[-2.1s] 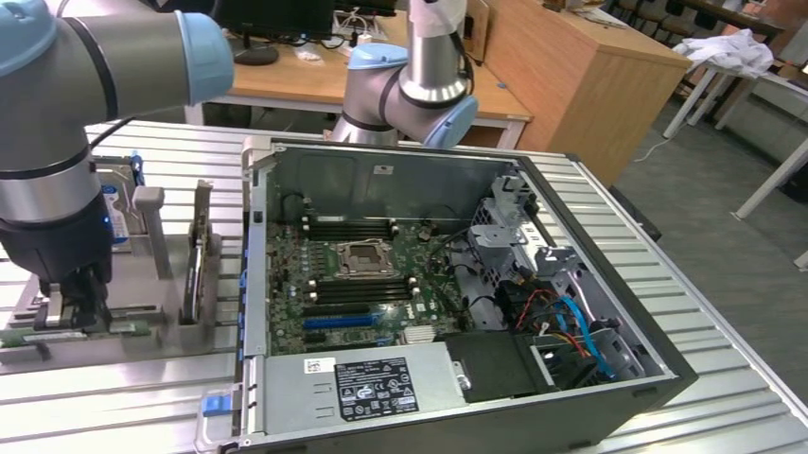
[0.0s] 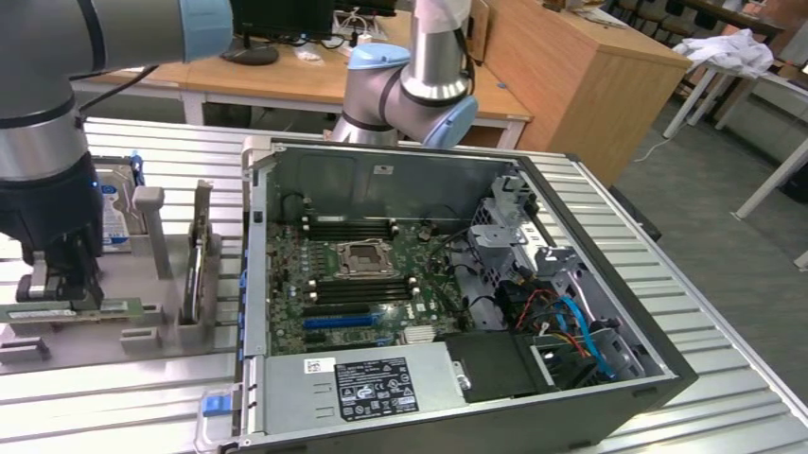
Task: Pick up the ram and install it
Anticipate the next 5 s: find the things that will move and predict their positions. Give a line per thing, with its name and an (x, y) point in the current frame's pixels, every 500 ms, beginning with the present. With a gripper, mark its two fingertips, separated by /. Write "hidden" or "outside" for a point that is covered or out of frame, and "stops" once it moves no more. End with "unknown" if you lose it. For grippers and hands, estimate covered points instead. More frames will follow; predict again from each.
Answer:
green RAM stick: (64, 311) (62, 305) (59, 298) (56, 292) (54, 285) (52, 281) (51, 277) (49, 274) (48, 271) stops
black robot gripper: (85, 310)/(86, 305) (82, 304)/(83, 299) (79, 297)/(80, 292) (76, 290)/(78, 285) (74, 284)/(75, 279) (72, 280)/(73, 275) (71, 276)/(72, 271) (70, 273)/(71, 268) (68, 269)/(70, 264) stops

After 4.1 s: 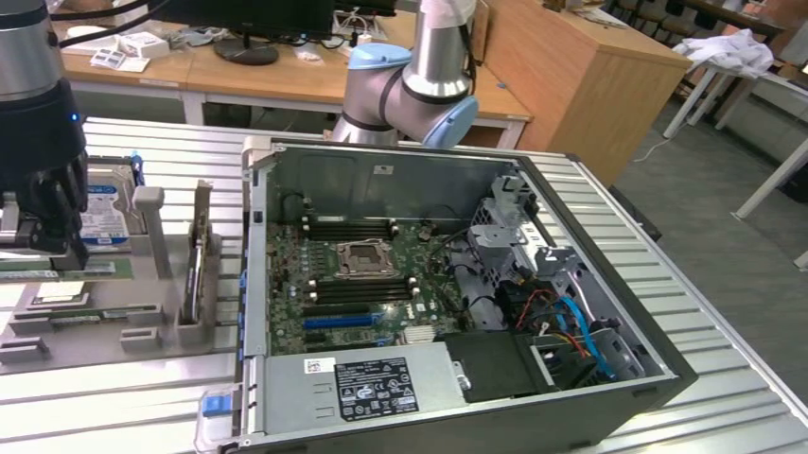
green RAM stick: (48, 270) (47, 268) (47, 266) (44, 262) (42, 257) (40, 252) (39, 251) (39, 250) (39, 248) stops
black robot gripper: (68, 269)/(69, 264) (68, 267)/(69, 262) (67, 266)/(68, 261) (65, 261)/(66, 256) (62, 256)/(65, 251) (61, 252)/(63, 247) (60, 250)/(62, 245) (59, 249)/(62, 244) (59, 248)/(62, 243) stops

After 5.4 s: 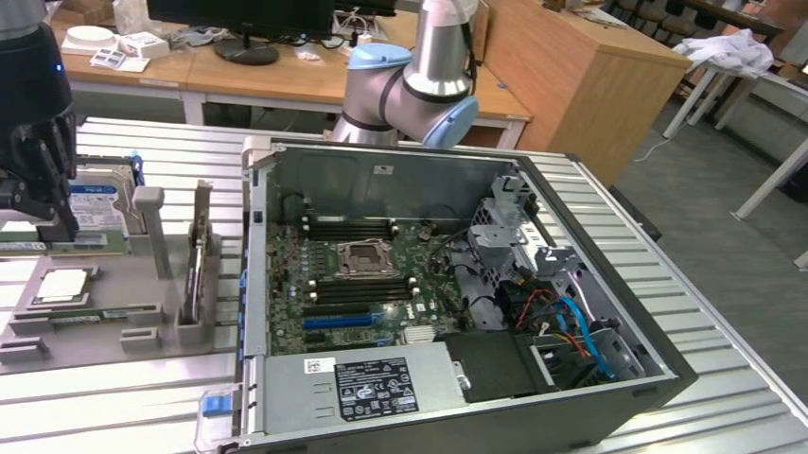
green RAM stick: (35, 242) (32, 235) (29, 229) (26, 222) (23, 216) (20, 209) (17, 202) (15, 197) (14, 194) (15, 193) (21, 193)
black robot gripper: (56, 241)/(58, 236) (53, 234)/(55, 229) (50, 227)/(52, 222) (47, 220)/(50, 215) (44, 213)/(47, 208) (41, 206)/(43, 201) (38, 200)/(40, 195) (35, 194)/(38, 189) (34, 192)/(36, 187) (35, 190)/(38, 185) (42, 190)/(44, 185)

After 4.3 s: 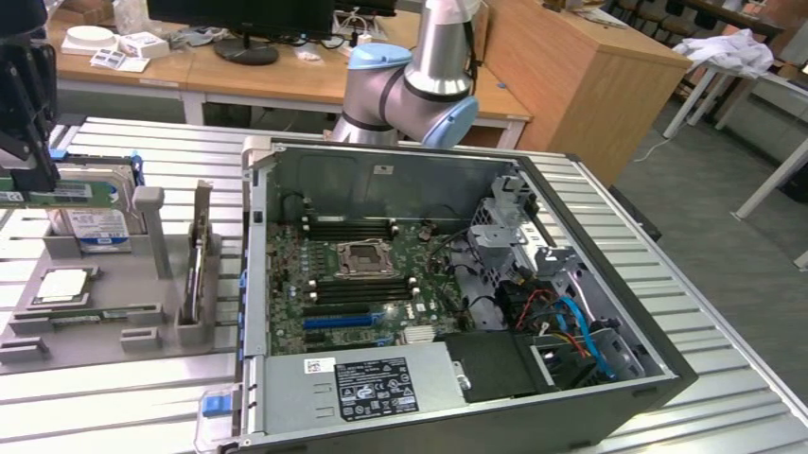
green RAM stick: (13, 193) (19, 193) (24, 193) (30, 193) (37, 193) (43, 194) (50, 194) (57, 194) (61, 194) (65, 194) (70, 194)
black robot gripper: (33, 190)/(35, 185) (39, 190)/(42, 185) (45, 190)/(48, 185) (52, 190)/(54, 185) (59, 191)/(61, 186) (67, 191)/(69, 186) (74, 191)/(77, 186) (82, 192)/(85, 187) (87, 192)/(90, 187) (92, 192)/(95, 187) (98, 192)/(100, 187)

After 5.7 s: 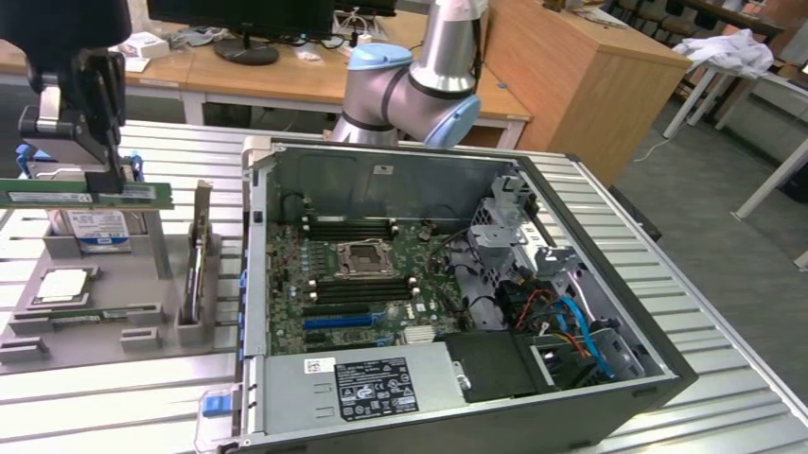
green RAM stick: (76, 194) (84, 194) (93, 194) (102, 194) (111, 195) (120, 195) (128, 195) (140, 195) (153, 196) (166, 197) (181, 197)
black robot gripper: (105, 192)/(107, 187) (114, 193)/(116, 188) (123, 193)/(125, 188) (132, 193)/(134, 188) (140, 193)/(143, 188) (150, 193)/(153, 188) (158, 194)/(161, 189) (169, 194)/(172, 189) (182, 194)/(183, 189) (195, 195)/(196, 190) (208, 195)/(210, 190)

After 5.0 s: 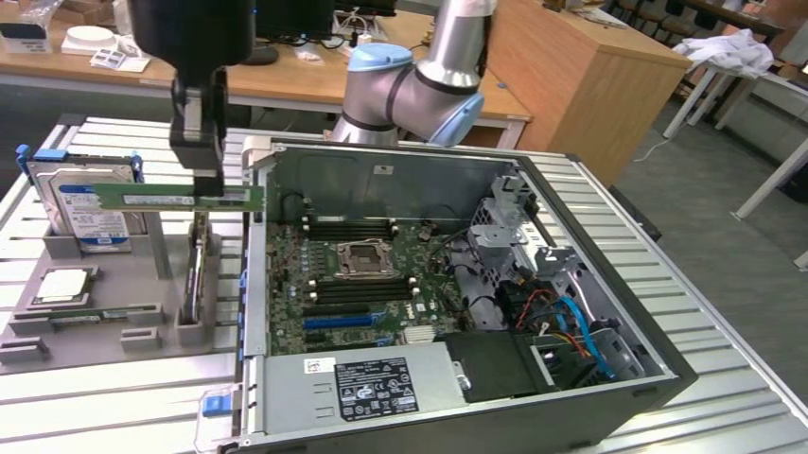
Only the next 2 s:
green RAM stick: (181, 197) (197, 198) (210, 198) (224, 198) (237, 199)
black robot gripper: (208, 195)/(210, 190) (223, 195)/(225, 190) (238, 196)/(239, 191) (252, 197)/(253, 192) (265, 197)/(266, 192)

